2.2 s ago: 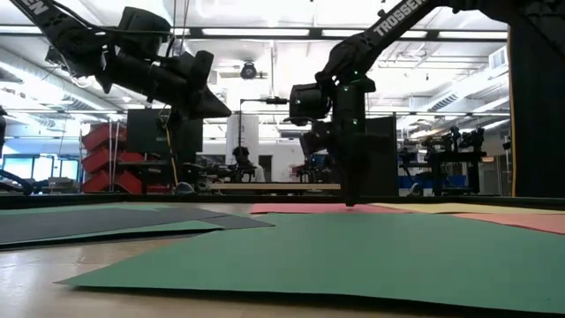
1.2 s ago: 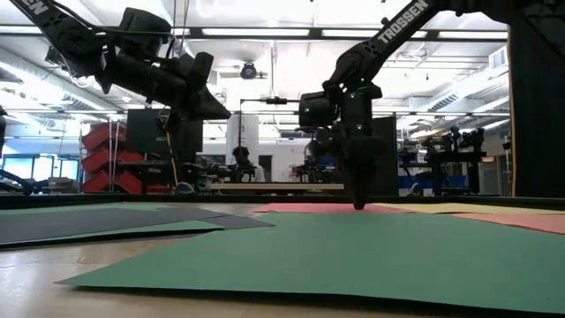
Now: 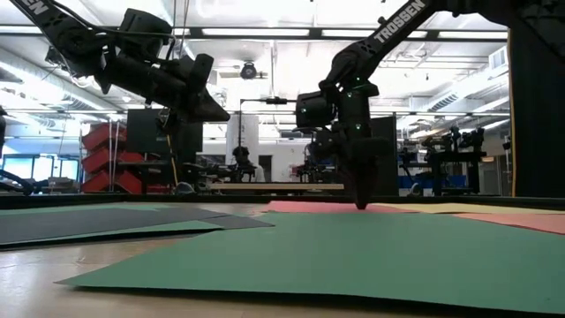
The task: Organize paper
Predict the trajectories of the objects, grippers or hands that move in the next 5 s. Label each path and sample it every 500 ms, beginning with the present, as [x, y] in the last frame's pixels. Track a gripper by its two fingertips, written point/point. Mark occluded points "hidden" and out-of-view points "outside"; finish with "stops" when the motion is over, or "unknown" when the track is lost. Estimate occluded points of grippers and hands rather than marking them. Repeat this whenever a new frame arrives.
robot's left gripper: [230, 118]/[230, 118] [230, 119]/[230, 119] [229, 123]/[229, 123] [228, 130]/[228, 130] [224, 117]/[224, 117] [179, 112]/[179, 112] [167, 141]/[167, 141] [203, 135]/[203, 135] [208, 135]/[208, 135] stops
robot's right gripper: [361, 208]/[361, 208] [364, 207]/[364, 207] [360, 197]/[360, 197] [345, 168]/[345, 168] [321, 144]/[321, 144] [295, 129]/[295, 129] [288, 157]/[289, 159] [386, 208]/[386, 208] [407, 226]/[407, 226] [406, 225]/[406, 225] [398, 210]/[398, 210]

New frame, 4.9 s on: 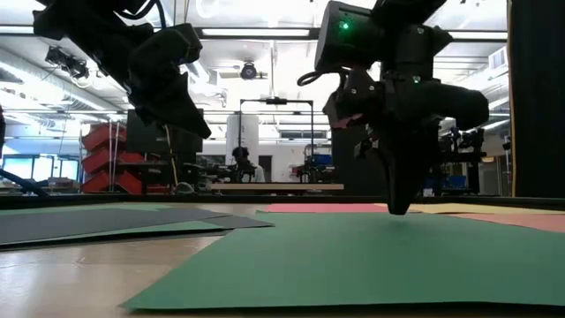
black paper sheet: [84, 222] [84, 222] [84, 222] [84, 222] [84, 222] [84, 222] [84, 222] [91, 222] [88, 217] [73, 214] [79, 217]
second black paper sheet: [132, 227] [132, 227] [132, 227] [132, 227] [132, 227] [132, 227] [132, 227] [140, 226] [132, 224] [114, 225] [116, 225]
robot's left gripper: [210, 137]/[210, 137] [207, 138]/[207, 138] [176, 164]/[176, 164] [175, 135]/[175, 135] [145, 153]/[145, 153] [118, 157]/[118, 157] [83, 206]/[83, 206] [97, 234]/[97, 234] [92, 223]/[92, 223] [79, 218]/[79, 218] [85, 207]/[85, 207]
robot's right gripper: [398, 214]/[398, 214] [369, 197]/[369, 197] [308, 173]/[308, 173] [263, 140]/[263, 143] [240, 127]/[244, 138] [219, 167]/[227, 180] [223, 180]/[234, 190] [226, 181]/[238, 192] [238, 173]/[247, 184] [263, 172]/[268, 183] [282, 181]/[283, 190]

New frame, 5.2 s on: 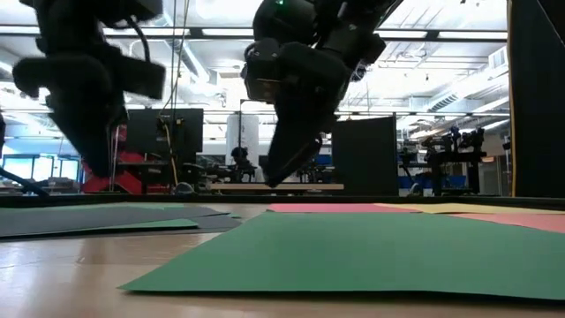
green paper sheet: [88, 220] [88, 220] [88, 220] [101, 215] [113, 210] stops
second black paper sheet: [117, 225] [117, 225] [117, 225] [124, 221] [131, 216] stops
robot's left gripper: [102, 179]/[102, 179] [53, 173]/[53, 173] [19, 213]/[19, 213] [59, 222]/[59, 222] [81, 207]/[81, 207] [70, 164]/[70, 164] [66, 182]/[66, 182] [140, 144]/[139, 143] [190, 160]/[183, 154] [184, 204]/[178, 209] [179, 206]/[177, 212]
robot's right gripper: [268, 174]/[271, 184] [233, 155]/[243, 168] [234, 150]/[244, 164] [237, 153]/[247, 166] [242, 161]/[248, 169] [240, 160]/[240, 161] [227, 192]/[227, 192] [217, 189]/[218, 189] [254, 172]/[255, 176] [266, 140]/[267, 144] [263, 136]/[265, 140]

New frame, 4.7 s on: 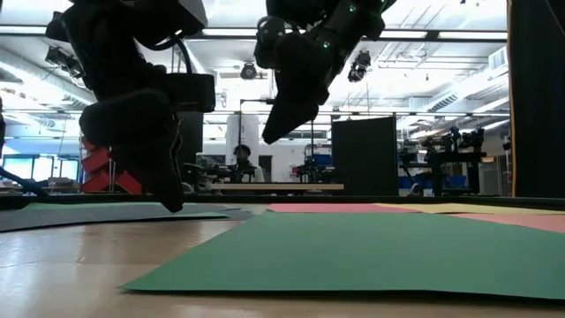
green paper sheet: [113, 211] [113, 211] [113, 211] [117, 209] [120, 209] [118, 210] [118, 210] [118, 210] [121, 210] [124, 209] [127, 208]
robot's left gripper: [181, 205]/[179, 211] [176, 212]/[172, 222] [173, 208]/[166, 223] [176, 191]/[172, 207] [183, 184]/[183, 200] [194, 192]/[195, 203] [215, 198]/[219, 205] [212, 207]/[218, 217] [205, 207]/[211, 221] [193, 194]/[198, 210] [202, 190]/[212, 205]
robot's right gripper: [265, 137]/[267, 141] [264, 137]/[266, 140] [264, 137]/[266, 141] [264, 137]/[266, 141] [264, 137]/[265, 140] [263, 137]/[265, 140] [263, 136]/[265, 140] [264, 136]/[266, 140] [267, 120]/[268, 125] stops

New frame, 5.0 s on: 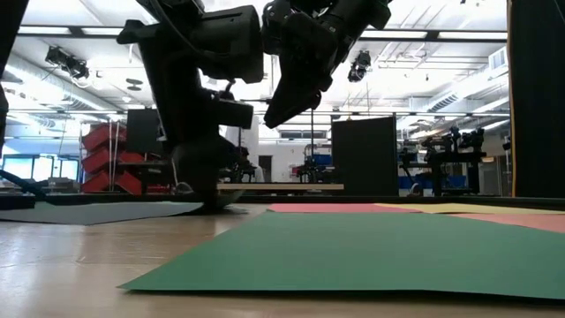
green paper sheet: [127, 208] [129, 207] [131, 207] [131, 207] [128, 207] [123, 206] [124, 206] [129, 205] [134, 205] [137, 205] [140, 205]
robot's left gripper: [202, 191]/[211, 206] [203, 191]/[210, 201] [212, 194]/[216, 199] [213, 196]/[215, 199] [210, 197]/[213, 200] [195, 210]/[198, 214] [199, 213]/[201, 216] [209, 217]/[212, 220] [214, 218]/[217, 220] stops
robot's right gripper: [267, 121]/[269, 125] [270, 126]/[271, 129] [267, 150]/[268, 153] [264, 146]/[262, 148] [248, 179]/[245, 180] [242, 182]/[239, 179] [231, 164]/[226, 160] [233, 164]/[226, 161] [242, 171]/[231, 168] [235, 193]/[226, 191] [238, 192]/[234, 191]

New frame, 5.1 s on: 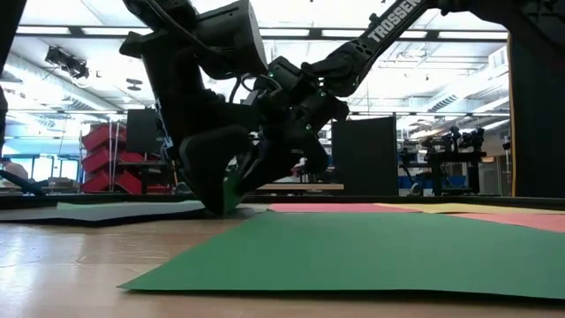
black paper sheet: [99, 211] [92, 213] [84, 211] [84, 209] [87, 209] [104, 211] stops
green paper sheet: [141, 205] [151, 205] [151, 203] [156, 201] [166, 196] [159, 208] stops
robot's left gripper: [215, 218]/[217, 220] [204, 173]/[208, 173] [205, 191]/[217, 192] [207, 197]/[214, 200] [198, 196]/[198, 196] [200, 129]/[200, 129] [190, 110]/[190, 110] [170, 160]/[170, 160] [182, 164]/[182, 164] [197, 167]/[197, 167] [174, 200]/[174, 200]
robot's right gripper: [236, 191]/[234, 191] [236, 194]/[236, 194] [228, 181]/[228, 181] [228, 180]/[228, 180] [228, 165]/[228, 165] [225, 111]/[225, 111] [237, 123]/[237, 123] [240, 166]/[240, 166] [236, 170]/[232, 164] [251, 205]/[242, 190] [242, 207]/[237, 192]

